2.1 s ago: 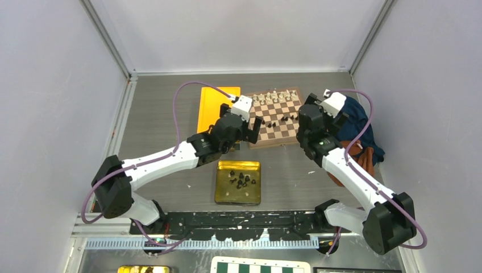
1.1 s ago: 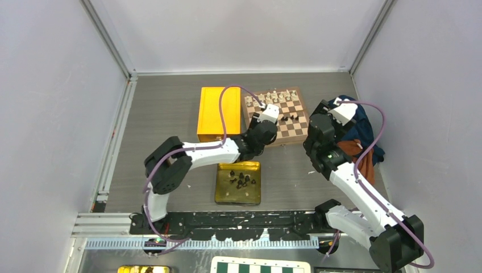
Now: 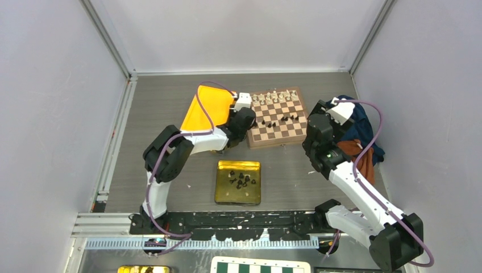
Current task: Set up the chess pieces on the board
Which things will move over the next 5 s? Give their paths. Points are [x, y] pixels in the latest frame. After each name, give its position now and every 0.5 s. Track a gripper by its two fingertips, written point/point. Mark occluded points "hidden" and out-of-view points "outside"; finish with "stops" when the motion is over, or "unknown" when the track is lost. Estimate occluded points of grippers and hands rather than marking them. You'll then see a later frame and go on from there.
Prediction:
yellow box: [209, 118] [186, 116] [167, 115] [156, 117] [150, 119] [140, 122] stops
robot's left gripper: [236, 116]/[243, 116] [215, 109]/[222, 108] [188, 109]/[194, 108] [184, 115]/[187, 113] [178, 130]/[180, 129] [164, 138]/[166, 136] [192, 122]/[195, 121] [215, 124]/[227, 121] [226, 123]/[239, 121] [229, 122]/[241, 120] [230, 122]/[242, 120]
robot's right gripper: [324, 109]/[342, 120] [321, 110]/[339, 120] [315, 111]/[333, 120] [314, 108]/[332, 117] [316, 107]/[334, 117] [315, 108]/[334, 118] [320, 111]/[323, 112] [324, 105]/[324, 105] [322, 110]/[322, 110] [313, 113]/[313, 113] [309, 118]/[309, 118]

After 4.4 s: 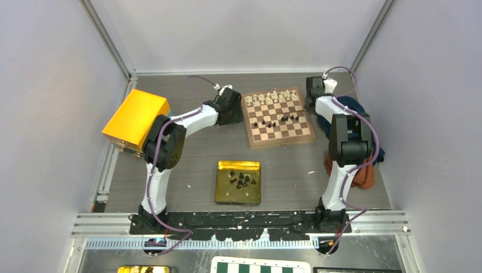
wooden chessboard: [276, 118] [275, 118] [271, 119] [264, 119] [258, 120] stops
black pawn: [297, 118] [295, 118] [291, 119] [283, 121] [277, 123] [276, 123] [276, 123] hidden hidden hidden hidden
black pawn: [292, 117] [291, 117] [286, 119] [278, 120] [273, 121] stops
black pawn: [286, 118] [285, 119] [280, 120] [272, 121] [266, 122] stops
black pawn: [283, 118] [281, 119] [276, 119] [268, 121] [263, 122] stops
robot's left gripper: [229, 122]/[241, 120] [230, 122]/[242, 120] [225, 124]/[237, 122] [216, 125]/[228, 123] [211, 124]/[224, 122] [208, 123]/[224, 120] [195, 125]/[212, 120] [192, 135]/[208, 130] stops
robot's right gripper: [315, 111]/[315, 111] [310, 117]/[310, 117] [305, 120]/[305, 120] [297, 121]/[297, 121] [292, 124]/[292, 124] [291, 123]/[296, 126] [295, 117]/[305, 120] [279, 124]/[289, 125] [275, 124]/[284, 125] [274, 121]/[281, 121] [273, 121]/[278, 121]

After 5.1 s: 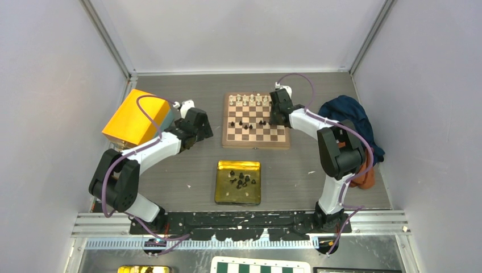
robot's right gripper: [273, 121]/[277, 121] [274, 121]/[276, 121] [277, 118]/[279, 118] [283, 129]/[284, 129] [282, 130]/[284, 131] [281, 131]/[283, 132] [280, 130]/[281, 130] [279, 130]/[283, 130] [277, 122]/[282, 122] [271, 117]/[276, 118] [269, 119]/[275, 119]

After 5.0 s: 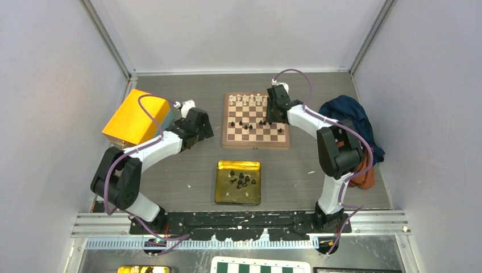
robot's right gripper: [269, 119]/[275, 119] [269, 120]/[274, 120] [270, 121]/[272, 121] [272, 122]/[273, 122] [274, 129]/[275, 129] [273, 129]/[275, 129] [272, 129]/[276, 129] [267, 120]/[273, 120] [264, 122]/[270, 121] stops

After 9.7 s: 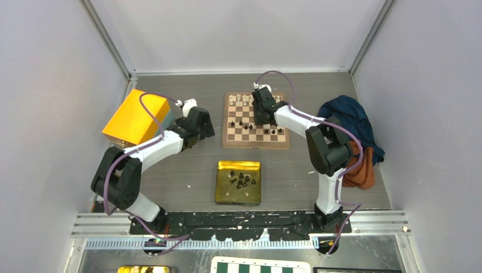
robot's right gripper: [258, 122]/[263, 121] [260, 121]/[261, 121] [261, 123]/[262, 123] [260, 128]/[261, 128] [259, 129]/[260, 128] [259, 129]/[260, 129] [258, 132]/[262, 131] [256, 126]/[261, 125] [251, 122]/[258, 121] stops

